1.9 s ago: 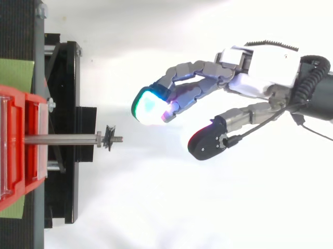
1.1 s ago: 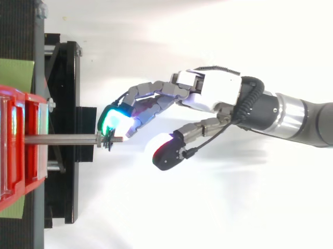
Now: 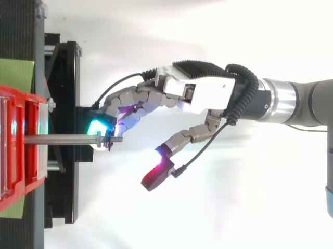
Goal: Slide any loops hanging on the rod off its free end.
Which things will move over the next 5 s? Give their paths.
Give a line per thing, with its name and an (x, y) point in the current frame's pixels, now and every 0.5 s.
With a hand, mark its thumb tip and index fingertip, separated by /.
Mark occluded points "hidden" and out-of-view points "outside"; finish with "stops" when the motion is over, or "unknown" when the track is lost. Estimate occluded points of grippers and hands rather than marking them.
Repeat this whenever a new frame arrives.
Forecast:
black rectangular loop: (108, 138) (107, 137) (108, 138) (108, 138) (108, 138) (108, 139) (108, 139) (115, 139) (122, 139) (135, 139) (140, 117)
black rectangular loop: (110, 139) (110, 139) (110, 139) (110, 139) (110, 140) (114, 142) (114, 142) (122, 144) (130, 147) (142, 148) (149, 133)
black rectangular loop: (111, 139) (111, 140) (111, 140) (111, 140) (111, 140) (116, 142) (116, 142) (124, 145) (132, 148) (144, 149) (150, 134)
robot hand: (138, 180)/(97, 148) (135, 165)/(94, 132) (129, 165)/(89, 133) (126, 171)/(91, 140) (120, 172)/(94, 148) (116, 167)/(101, 159) (115, 167)/(101, 159) (125, 169)/(112, 161) (134, 172)/(123, 163) (145, 173)/(135, 164) (146, 157)/(134, 143)

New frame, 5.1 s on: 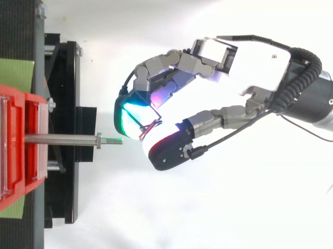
black rectangular loop: (150, 130) (147, 133) (149, 135) (156, 147) (158, 151) (155, 143) (152, 135) (171, 107) stops
black rectangular loop: (151, 130) (149, 134) (151, 136) (157, 148) (159, 155) (162, 141) (164, 128) hidden (166, 158) stops
robot hand: (146, 153)/(133, 138) (144, 157)/(131, 142) (145, 160)/(133, 145) (148, 164)/(134, 146) (155, 178)/(132, 145) (155, 172)/(130, 142) (155, 166)/(127, 139) (157, 167)/(127, 138) (147, 147)/(130, 139) (141, 142)/(132, 142) (141, 148)/(133, 147)

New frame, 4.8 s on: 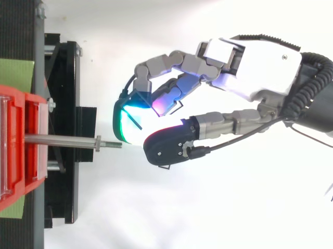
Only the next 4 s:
black rectangular loop: (140, 112) (141, 118) (179, 123) (213, 128) (218, 130) stops
robot hand: (141, 146)/(133, 144) (140, 152)/(134, 151) (180, 156)/(172, 153) (214, 159)/(206, 156) (219, 160)/(212, 157) stops

